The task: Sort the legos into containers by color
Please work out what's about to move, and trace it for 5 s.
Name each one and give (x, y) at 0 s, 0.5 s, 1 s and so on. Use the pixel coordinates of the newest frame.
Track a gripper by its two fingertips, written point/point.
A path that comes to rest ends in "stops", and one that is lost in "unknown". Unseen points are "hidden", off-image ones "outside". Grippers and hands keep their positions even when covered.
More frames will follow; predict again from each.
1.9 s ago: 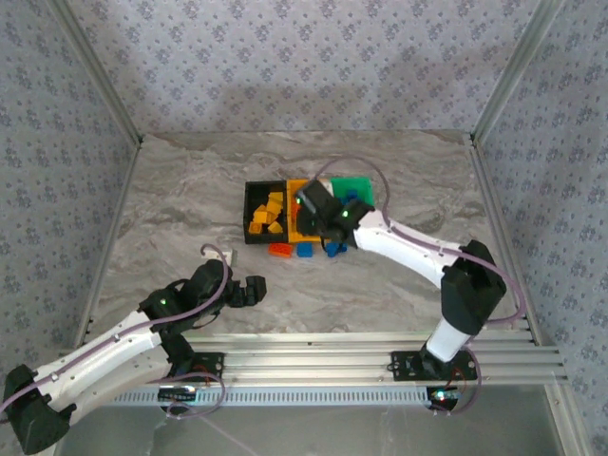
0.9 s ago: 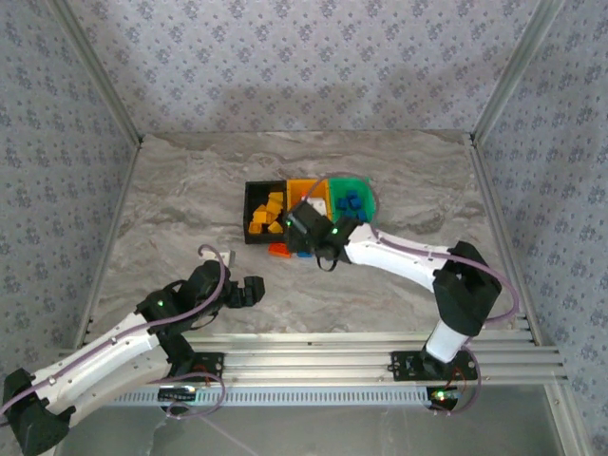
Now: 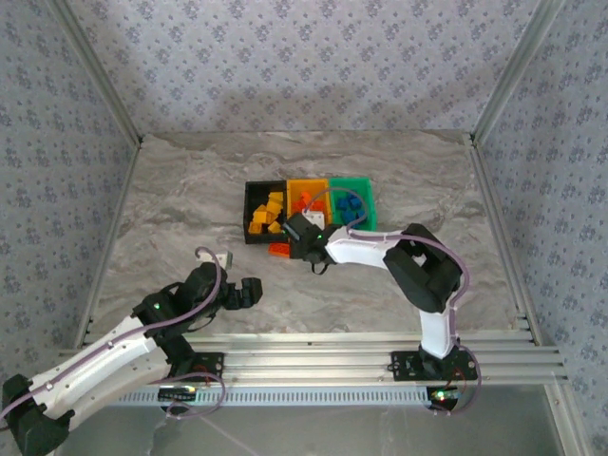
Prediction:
blue lego brick: hidden hidden (337, 248) (337, 248) hidden hidden hidden hidden hidden hidden (339, 198)
robot's right gripper: (299, 247)/(318, 248) (304, 253)/(317, 253) (338, 210)/(351, 213) (335, 198)/(357, 202) (325, 244)/(340, 244) (329, 243)/(343, 243) (326, 247)/(340, 246) (328, 247)/(338, 247) (323, 238)/(332, 238) (339, 196)/(356, 199) (340, 233)/(364, 236)

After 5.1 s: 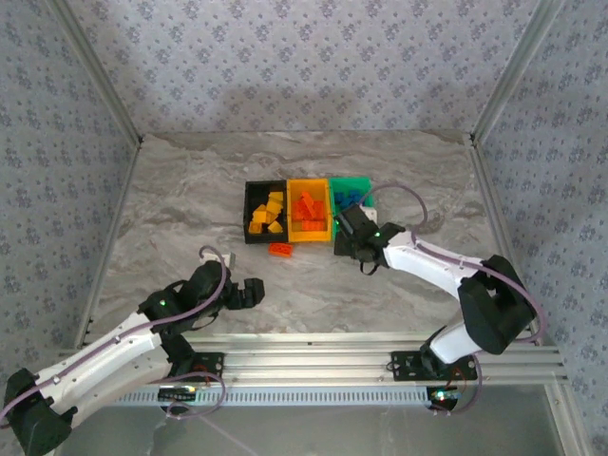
robot's left gripper: (228, 288)/(259, 285) (228, 290)/(259, 287) (228, 290)/(259, 288) (229, 289)/(260, 287) (231, 282)/(263, 281) (256, 261)/(288, 267) (270, 248)/(297, 255) (279, 245)/(297, 250) (270, 257)/(290, 262) (273, 248)/(302, 253) (283, 239)/(305, 241)
robot's right gripper: (343, 244)/(367, 246) (349, 247)/(368, 250) (353, 245)/(363, 246) (342, 225)/(352, 225) (342, 194)/(365, 199) (342, 204)/(368, 209) (347, 202)/(374, 209) (350, 202)/(377, 209) (353, 206)/(379, 213) (351, 213)/(377, 221) (352, 211)/(378, 219)

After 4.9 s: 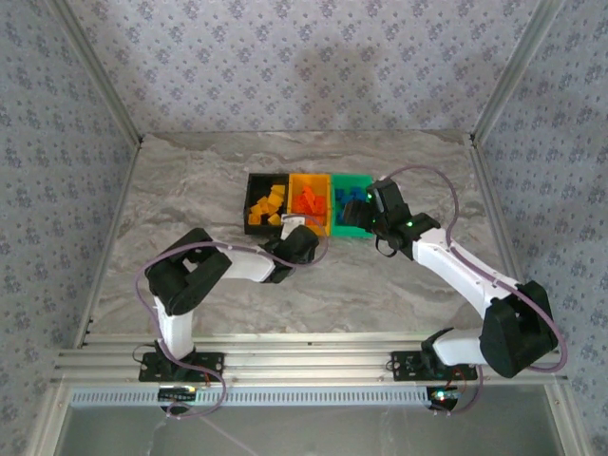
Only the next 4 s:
robot's left gripper: (281, 239)/(305, 242) (276, 243)/(295, 245) (289, 217)/(310, 219) (289, 198)/(321, 200) (219, 192)/(256, 189) (153, 225)/(187, 218) (168, 219)/(201, 214) (166, 225)/(198, 220) (166, 225)/(198, 219)
robot's right gripper: (352, 211)/(378, 219) (353, 210)/(380, 218) (358, 217)/(384, 225) (363, 214)/(390, 224) (373, 215)/(405, 228) (383, 220)/(415, 234) (400, 216)/(432, 231) (422, 222)/(457, 231) (411, 223)/(444, 228)

